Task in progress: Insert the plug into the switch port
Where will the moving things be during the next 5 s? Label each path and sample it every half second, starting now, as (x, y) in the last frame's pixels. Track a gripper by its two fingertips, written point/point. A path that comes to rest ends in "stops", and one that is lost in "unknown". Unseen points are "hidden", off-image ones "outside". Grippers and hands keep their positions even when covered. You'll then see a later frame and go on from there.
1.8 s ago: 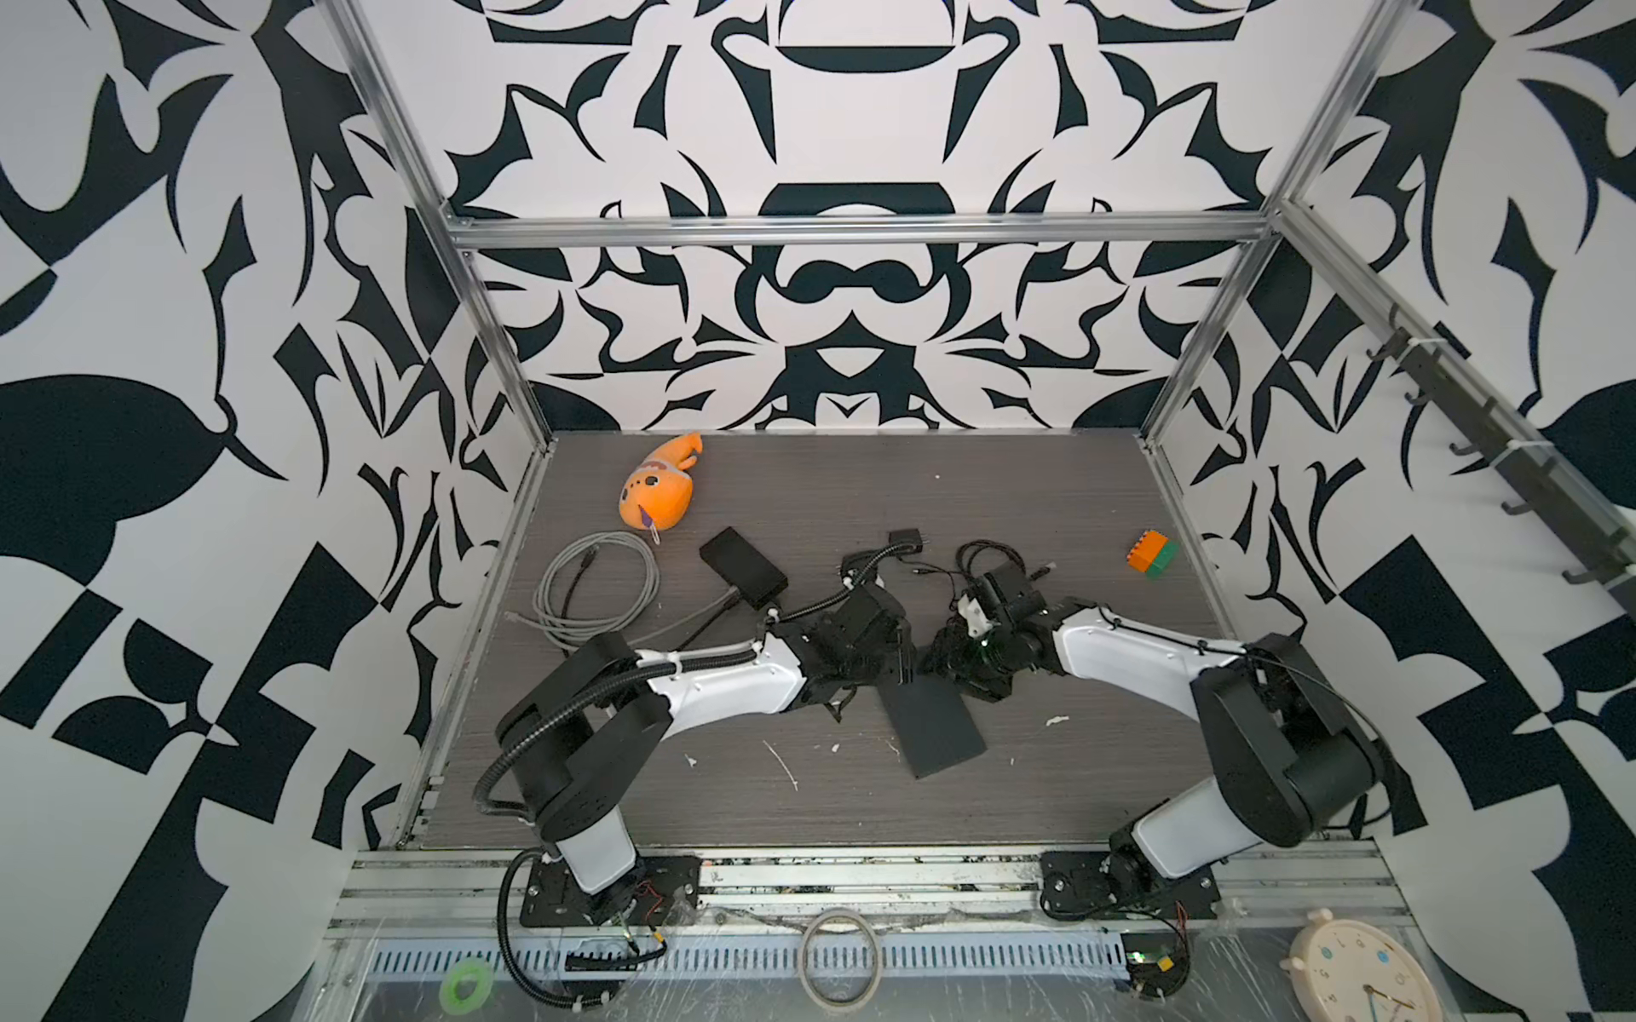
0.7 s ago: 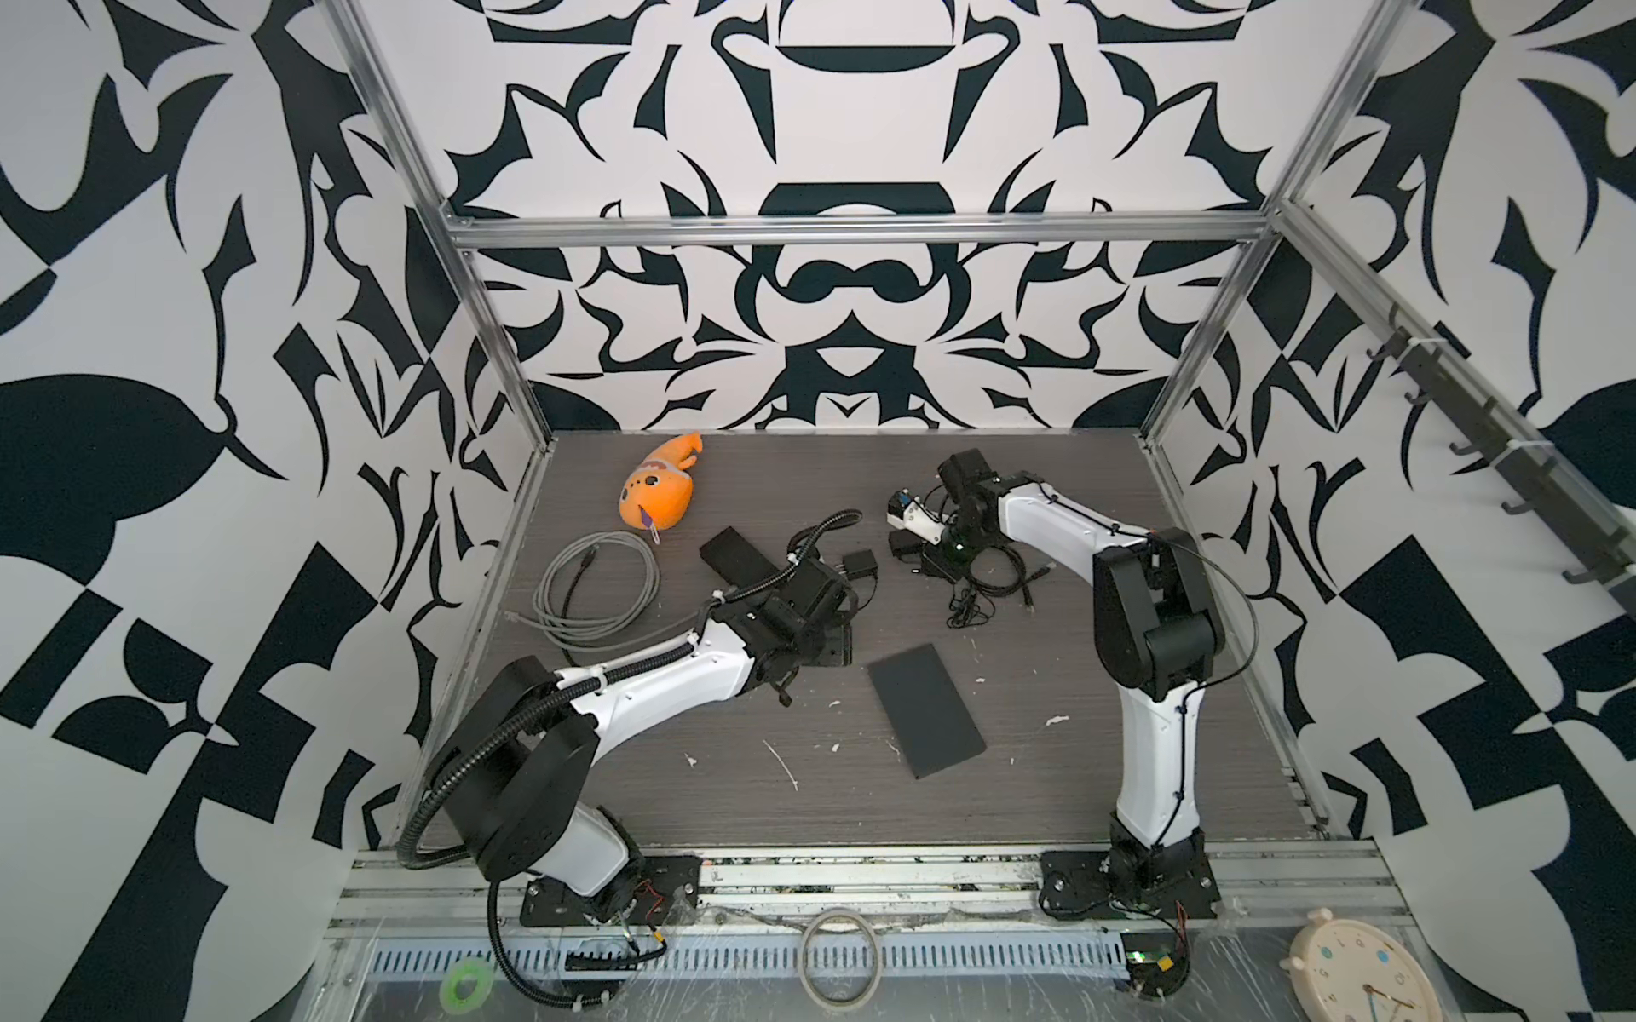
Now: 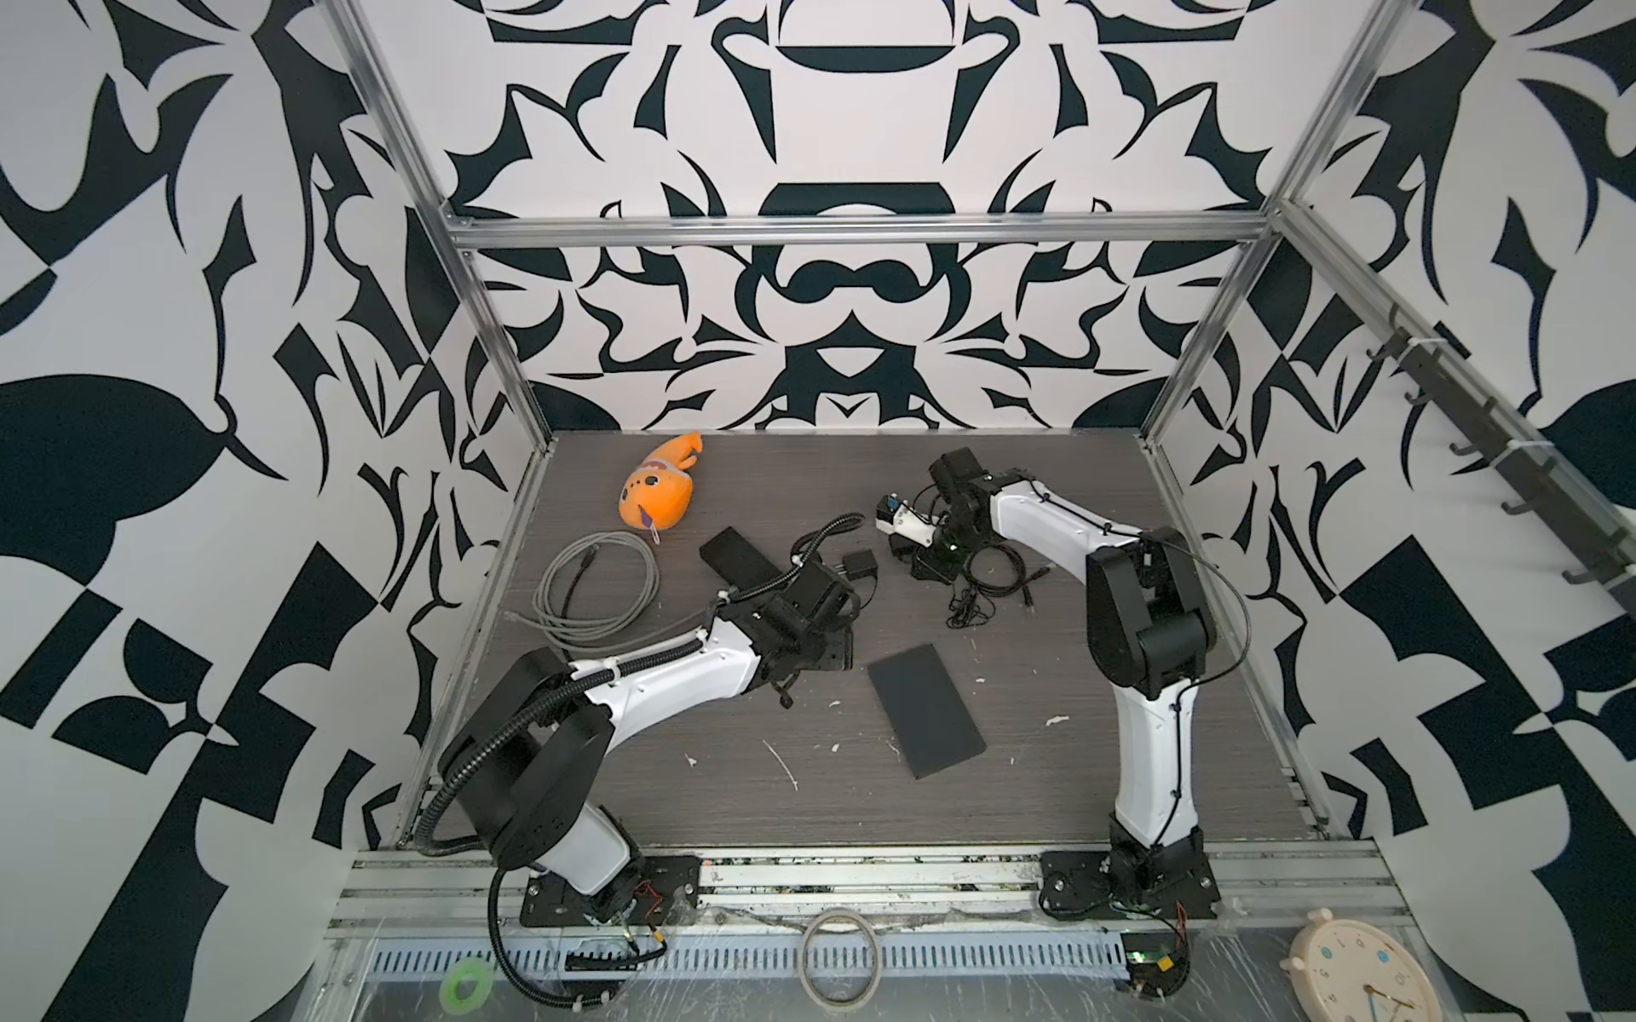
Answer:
robot's left gripper: (804, 638)/(846, 639) (804, 638)/(846, 639) (803, 639)/(845, 640) (803, 639)/(845, 640) (803, 641)/(845, 642) (818, 622)/(860, 624) (861, 578)/(881, 579) (887, 563)/(902, 561) stops
robot's right gripper: (913, 577)/(919, 567) (909, 590)/(919, 573) (909, 582)/(921, 563) (913, 573)/(926, 553) (922, 573)/(932, 560) (929, 585)/(932, 581) (918, 579)/(919, 578) (919, 580)/(920, 580) (933, 580)/(936, 578) (949, 593)/(958, 590) (953, 602)/(953, 602)

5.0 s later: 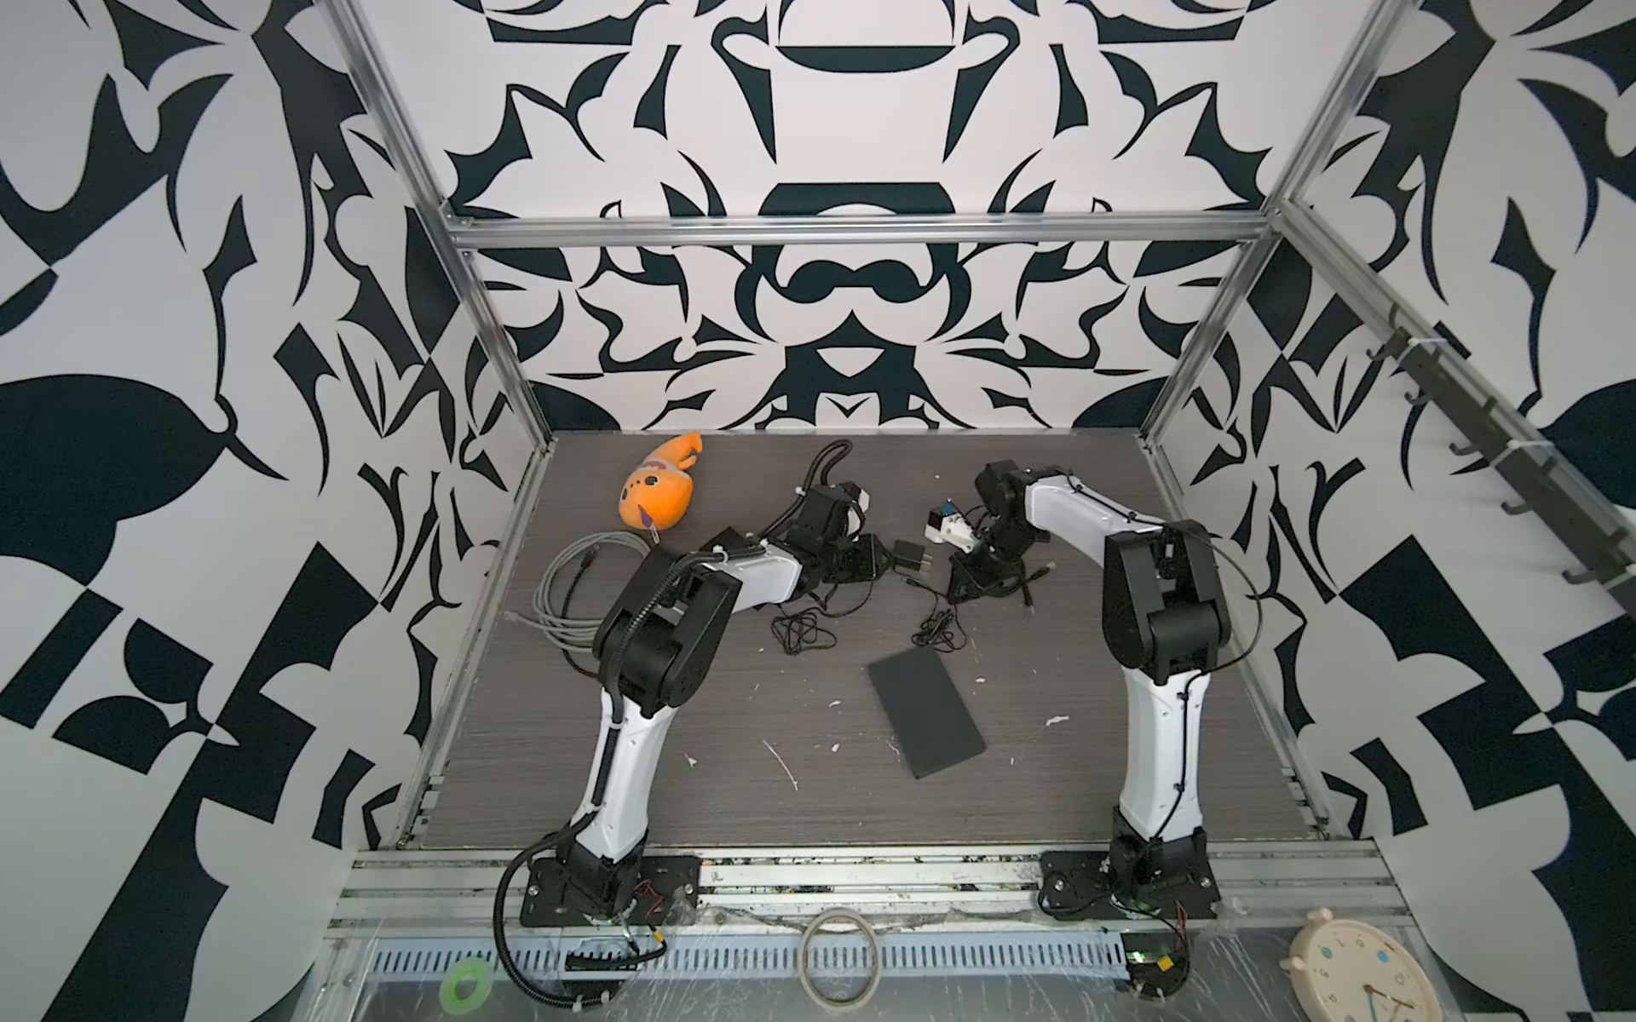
robot's right gripper: (953, 602)/(953, 602) (961, 593)/(962, 593) (972, 571)/(972, 571) (978, 596)/(991, 591) (975, 607)/(981, 605) (988, 561)/(988, 561) (972, 568)/(972, 568) (945, 584)/(945, 584) stops

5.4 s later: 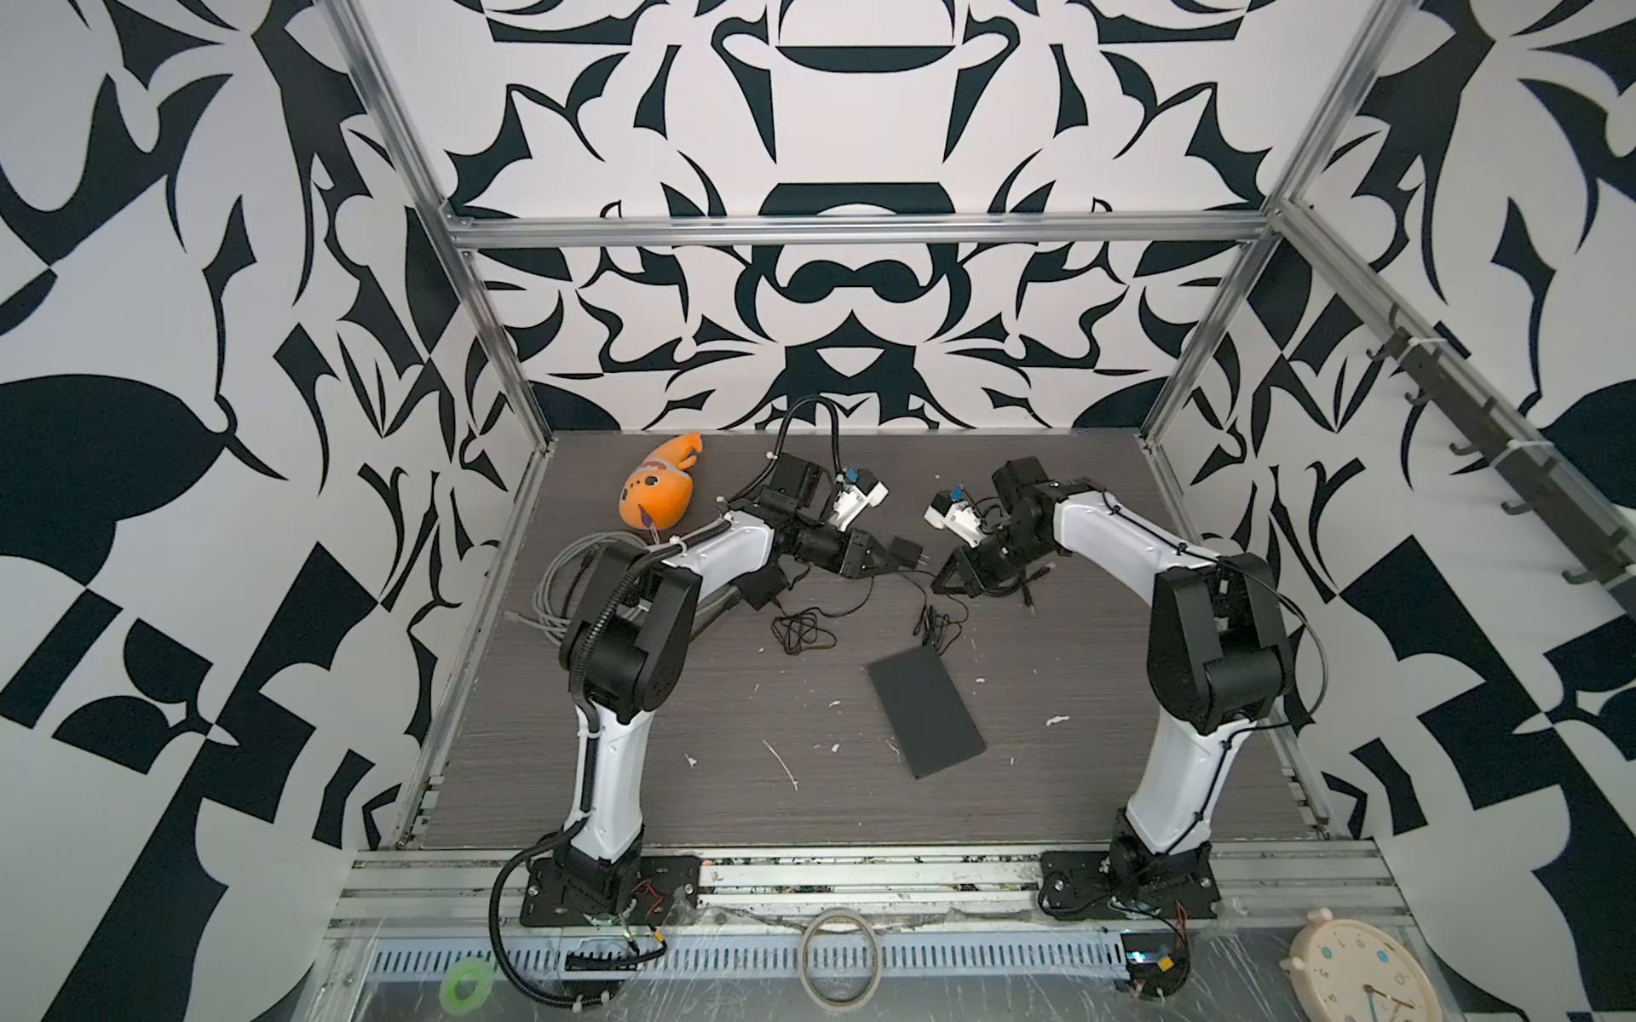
robot's right gripper: (936, 591)/(936, 591) (934, 588)/(934, 588) (934, 585)/(934, 585) (935, 587)/(936, 587) (913, 578)/(923, 565) (898, 582)/(903, 569) (897, 580)/(897, 580) (897, 580)/(897, 579) (897, 583)/(897, 583) (898, 593)/(902, 582) (896, 578)/(901, 565)

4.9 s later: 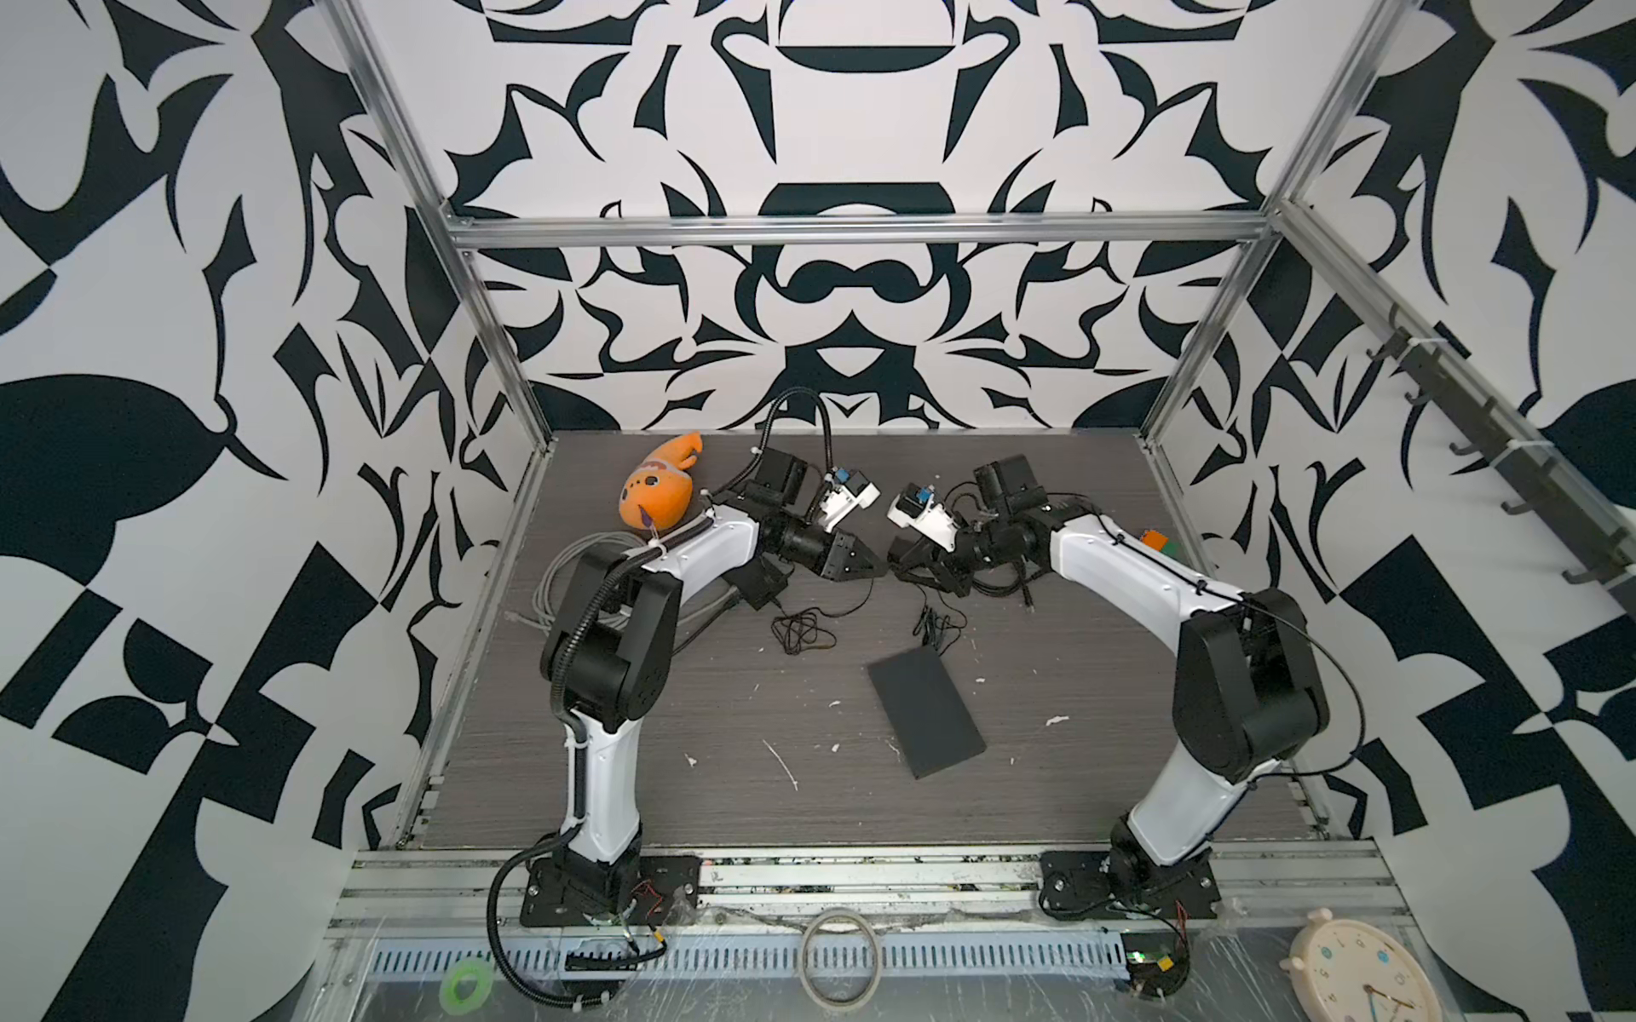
flat dark grey network switch: (925, 708) (925, 708) (925, 708) (925, 708) (925, 708) (930, 708) (897, 714) (859, 702) stops
black power adapter with thin cord: (905, 552) (905, 552) (905, 552) (905, 552) (907, 557) (910, 564) (910, 567) (912, 572) (913, 575) (916, 594) (918, 600)
robot's left gripper: (884, 570)/(885, 571) (884, 570)/(885, 571) (884, 570)/(885, 571) (866, 561)/(879, 566) (840, 604)/(862, 604) (879, 681)/(906, 678) (861, 687)/(888, 680) (807, 649)/(833, 644) (811, 650)/(840, 645) (815, 668)/(843, 664) (822, 653)/(848, 652)
robot's right gripper: (897, 576)/(901, 564) (893, 578)/(897, 567) (892, 571)/(893, 568) (903, 573)/(903, 573) (972, 625)/(973, 625) (965, 678)/(965, 678) (935, 693)/(936, 693) (897, 661)/(897, 661) (935, 640)/(936, 640) (924, 681)/(924, 679) (912, 673)/(912, 672)

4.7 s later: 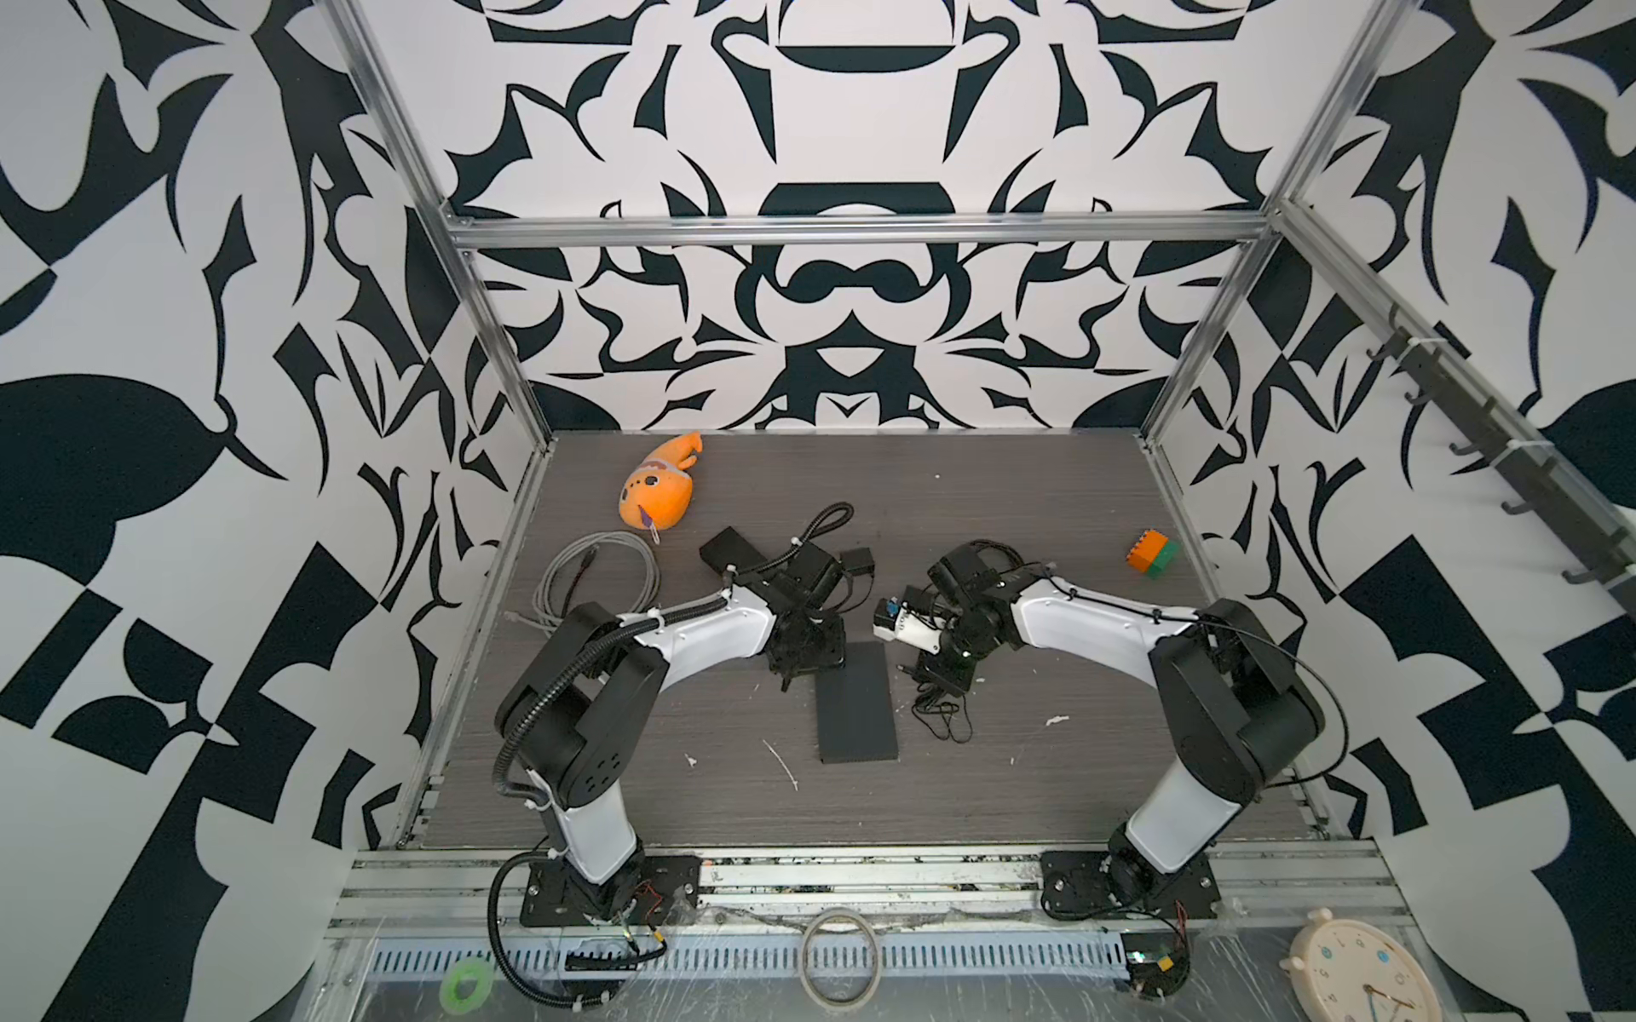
flat dark grey network switch: (854, 700) (856, 695) (854, 692) (848, 686) (846, 682) (846, 680) (842, 676) stops
robot's left gripper: (815, 663)/(843, 660) (823, 650)/(848, 648) (826, 646)/(850, 646) (826, 634)/(848, 634) stops
robot's right gripper: (918, 678)/(919, 677) (911, 672)/(912, 671) (910, 669)/(910, 669) (906, 657)/(906, 656) (905, 655)/(905, 654) (906, 652)/(906, 651) (902, 655)/(902, 655) (900, 655)/(900, 655) (896, 648)/(896, 648) (888, 647)/(891, 640) (892, 614)/(907, 586)

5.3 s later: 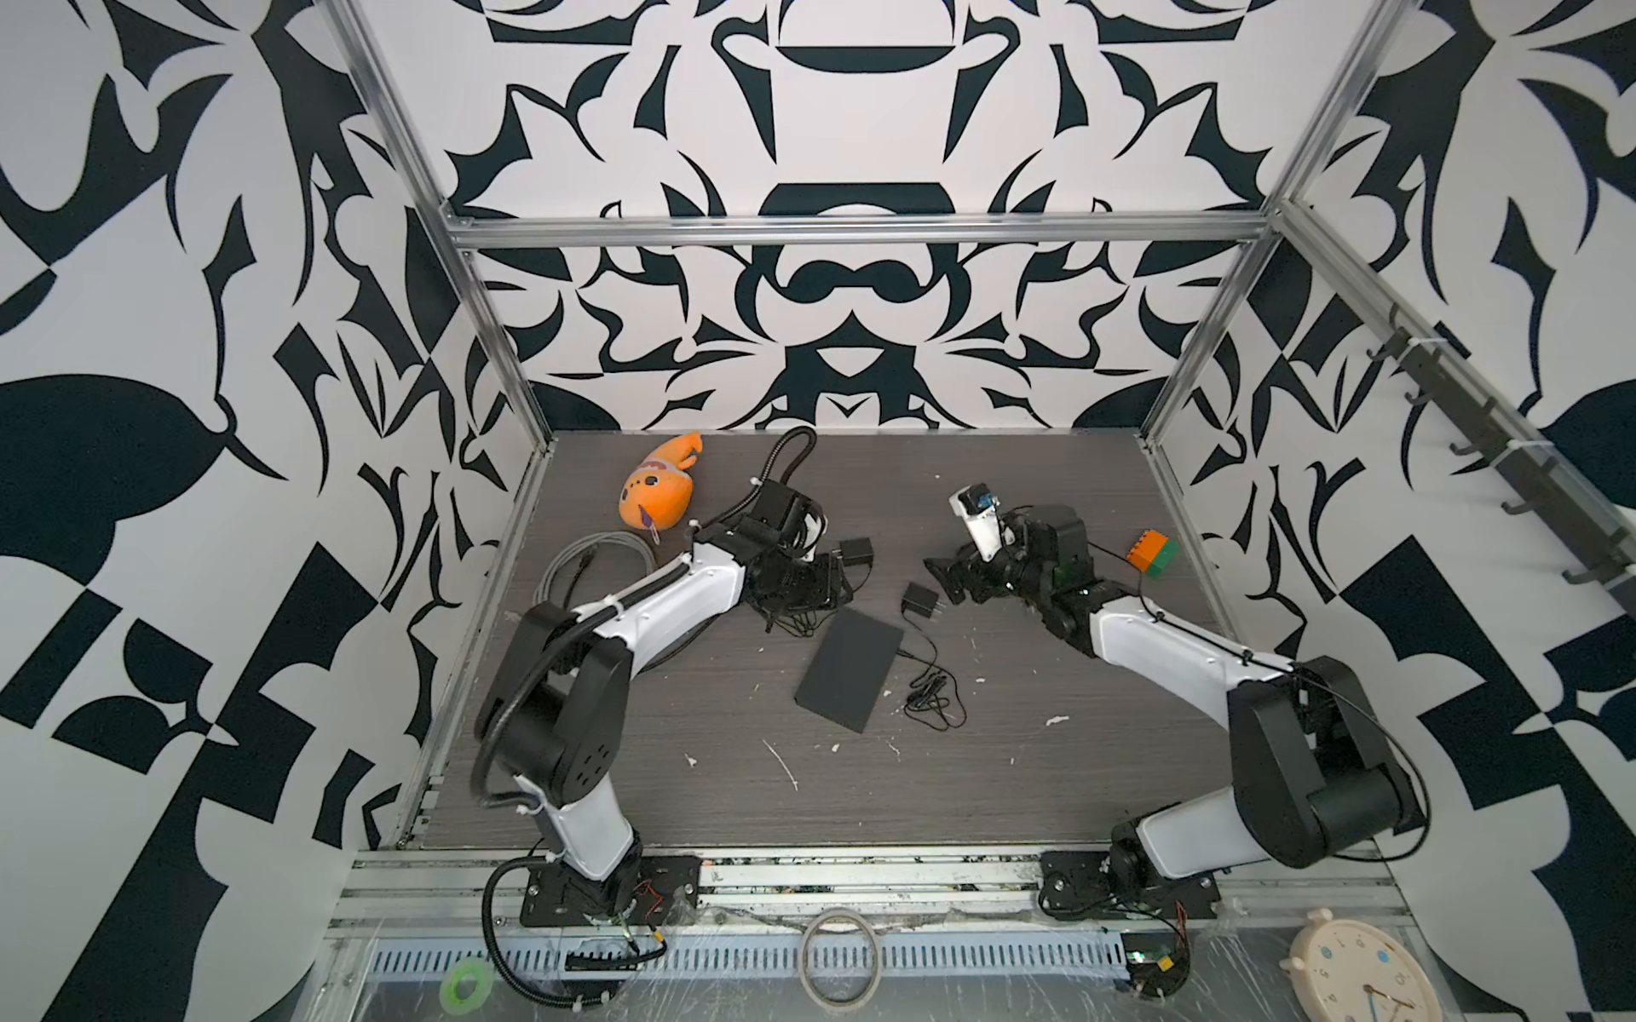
flat dark grey network switch: (849, 667) (849, 667) (918, 677) stops
coiled black ethernet cable: (997, 570) (997, 570) (997, 570) (997, 570) (997, 570) (997, 570) (1003, 566) (920, 546) (774, 671) (772, 693) (770, 714)
robot's left gripper: (824, 600)/(851, 598) (809, 683)/(836, 682) (884, 706)/(909, 707) (821, 652)/(849, 655) (825, 656)/(853, 661) (825, 636)/(853, 639) (826, 612)/(855, 614) (766, 560)/(795, 558) (712, 554)/(744, 549) (763, 596)/(788, 604) (819, 669)/(830, 688)
robot's right gripper: (925, 561)/(970, 528) (970, 498)/(1029, 485) (1046, 532)/(1101, 543) (1132, 545)/(1184, 578) (1058, 531)/(1095, 547) (1019, 578)/(1041, 585) (1023, 603)/(1024, 603) (937, 559)/(938, 558) (825, 698)/(825, 698) (835, 713)/(849, 684) (925, 624)/(951, 623)

